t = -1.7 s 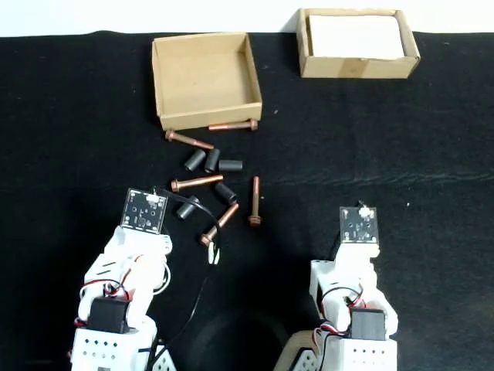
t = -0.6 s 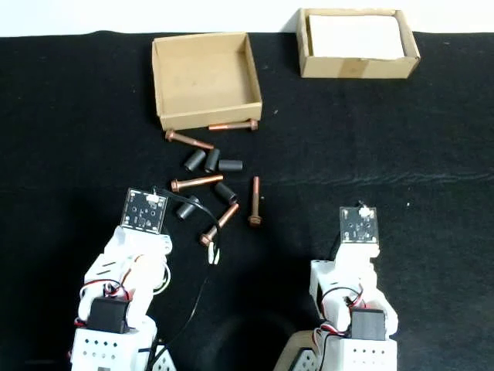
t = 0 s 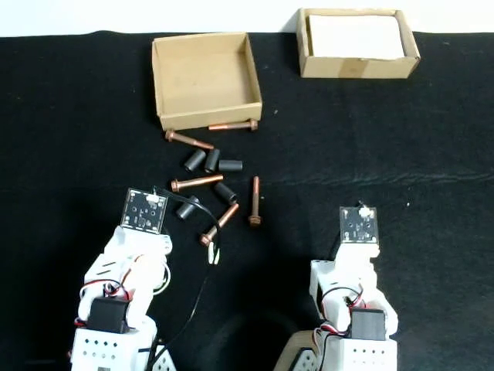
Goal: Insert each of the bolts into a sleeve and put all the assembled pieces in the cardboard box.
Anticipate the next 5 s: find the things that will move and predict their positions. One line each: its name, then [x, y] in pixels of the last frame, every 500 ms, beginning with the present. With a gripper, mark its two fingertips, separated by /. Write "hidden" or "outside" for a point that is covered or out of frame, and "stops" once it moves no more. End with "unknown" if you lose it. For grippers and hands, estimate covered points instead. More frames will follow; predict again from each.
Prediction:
left gripper: [154, 227]/[163, 229] [154, 227]/[163, 229] [154, 227]/[163, 229] [154, 227]/[163, 229] [154, 227]/[163, 229] [153, 230]/[162, 231] [149, 241]/[157, 243] [144, 249]/[152, 251] [128, 251]/[135, 251] [126, 252]/[133, 253] [123, 254]/[131, 254]

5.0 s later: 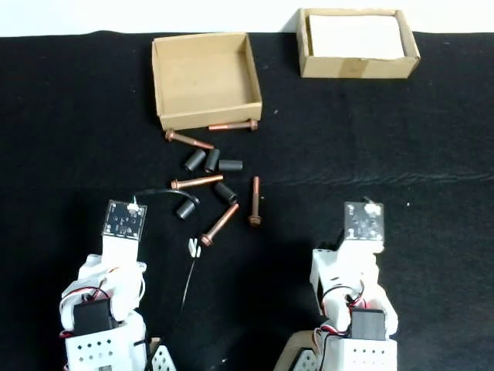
left gripper: [123, 254]/[131, 254] [122, 255]/[129, 256] [116, 258]/[124, 259] [110, 261]/[117, 262] [103, 264]/[111, 264] [103, 264]/[111, 264] [103, 264]/[111, 264] [103, 264]/[111, 264] [103, 264]/[111, 264] [103, 264]/[111, 264] [101, 252]/[109, 252]
right gripper: [343, 227]/[350, 227] [334, 229]/[342, 229] [309, 214]/[318, 211] [279, 196]/[289, 190] [249, 178]/[261, 168] [236, 186]/[250, 174] [224, 195]/[238, 180] [220, 198]/[233, 184] [221, 197]/[232, 186] [225, 191]/[234, 181] [257, 168]/[268, 159]

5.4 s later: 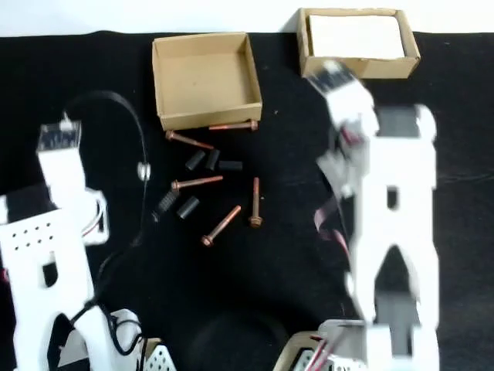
copper bolt: [255, 202] [255, 202] [255, 202] [256, 201] [257, 200] [259, 197] [264, 194] [267, 192] [267, 192] [265, 193] [261, 198]
left gripper: [90, 220]/[100, 220] [179, 189]/[194, 193] [215, 192]/[235, 198] [244, 195]/[268, 201] [247, 195]/[266, 201] [249, 193]/[264, 200] [251, 185]/[261, 196] [251, 185]/[261, 187] [249, 193]/[261, 181] [248, 197]/[256, 186] [247, 194]/[254, 188]
right gripper: [333, 173]/[345, 166] [354, 243]/[366, 241] [357, 248]/[369, 247] [360, 252]/[372, 252] stops

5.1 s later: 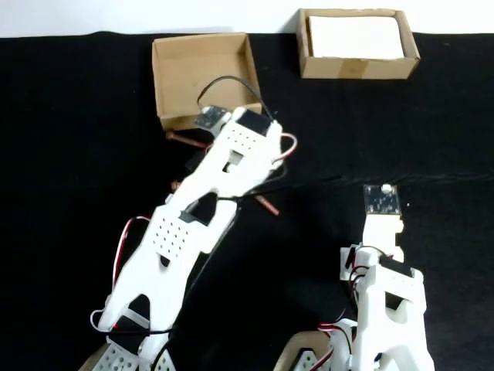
black sleeve: hidden hidden hidden hidden hidden hidden [378, 200] [332, 202] [286, 203] [249, 204] [250, 206]
copper bolt: [260, 199] [245, 202] [242, 199] [245, 193] hidden [224, 133] [186, 128] [203, 137] [220, 146] [245, 151] [254, 142]
left gripper: [246, 194]/[253, 188] [241, 191]/[250, 191] [240, 185]/[249, 188] [243, 186]/[252, 189] [239, 171]/[249, 175] [219, 130]/[231, 135] [176, 135]/[193, 141] [192, 143]/[210, 149] [208, 151]/[226, 157] [233, 154]/[251, 160] [243, 143]/[261, 150]
right gripper: [360, 252]/[372, 252] [360, 252]/[372, 252] [360, 252]/[372, 252] [360, 252]/[372, 252] [363, 245]/[376, 246] [378, 216]/[392, 217] [369, 203]/[387, 203] [324, 206]/[341, 202] [278, 208]/[294, 201] [242, 210]/[257, 200] [243, 211]/[258, 201]

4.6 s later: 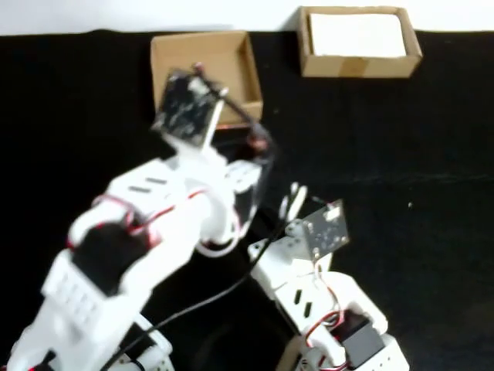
black sleeve: [249, 205] [250, 206] [252, 206] [254, 205] [257, 203] [254, 204] [252, 204] [254, 203] [254, 202] [267, 183] [277, 134]
copper bolt: [257, 148] [253, 140] [251, 135] [251, 135] [252, 134] [259, 139] [260, 143] [254, 148] [251, 167] [265, 168] [277, 127]
left gripper: [245, 150]/[263, 157] [243, 142]/[260, 148] [241, 137]/[259, 143] [241, 137]/[259, 143] [242, 136]/[259, 143] [249, 141]/[266, 148] [251, 144]/[268, 151] [244, 147]/[262, 154] [237, 162]/[262, 173] [219, 166]/[251, 181] [168, 167]/[200, 174]
right gripper: [242, 210]/[257, 200] [243, 211]/[258, 201] [244, 211]/[259, 202] [246, 210]/[262, 200] [249, 208]/[265, 199] [246, 209]/[261, 200] [245, 209]/[260, 200] [246, 208]/[261, 199] [246, 207]/[262, 198] [259, 188]/[275, 180] [268, 139]/[285, 134]

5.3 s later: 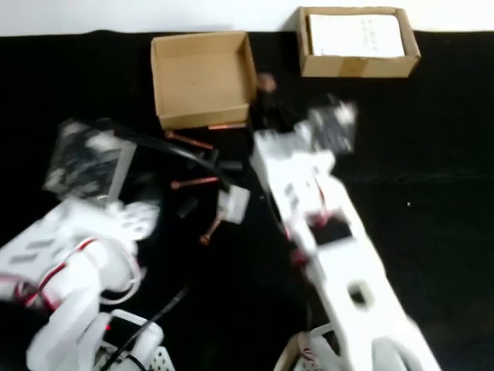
black sleeve: [266, 99] [245, 66] [232, 63] [225, 73] hidden hidden hidden hidden [224, 92] stops
copper bolt: [266, 94] [245, 64] [232, 64] [225, 74] hidden hidden hidden hidden [226, 94] stops
copper bolt: [234, 126] [234, 126] [234, 126] [234, 128] [233, 133] [232, 138] hidden hidden [232, 140] stops
left gripper: [117, 179]/[152, 181] [76, 208]/[110, 204] [71, 205]/[105, 201] [72, 204]/[104, 201] [70, 205]/[100, 202] [68, 207]/[96, 203] [65, 208]/[92, 204] [57, 210]/[84, 206] [38, 217]/[63, 211] stops
right gripper: [258, 106]/[275, 101] [236, 72]/[253, 69] [224, 70]/[240, 68] [219, 80]/[236, 77] [222, 82]/[240, 80] [225, 85]/[245, 82] [213, 118]/[234, 119] [191, 168]/[212, 173] [173, 196]/[194, 204] [176, 203]/[197, 211] [181, 201]/[197, 209]

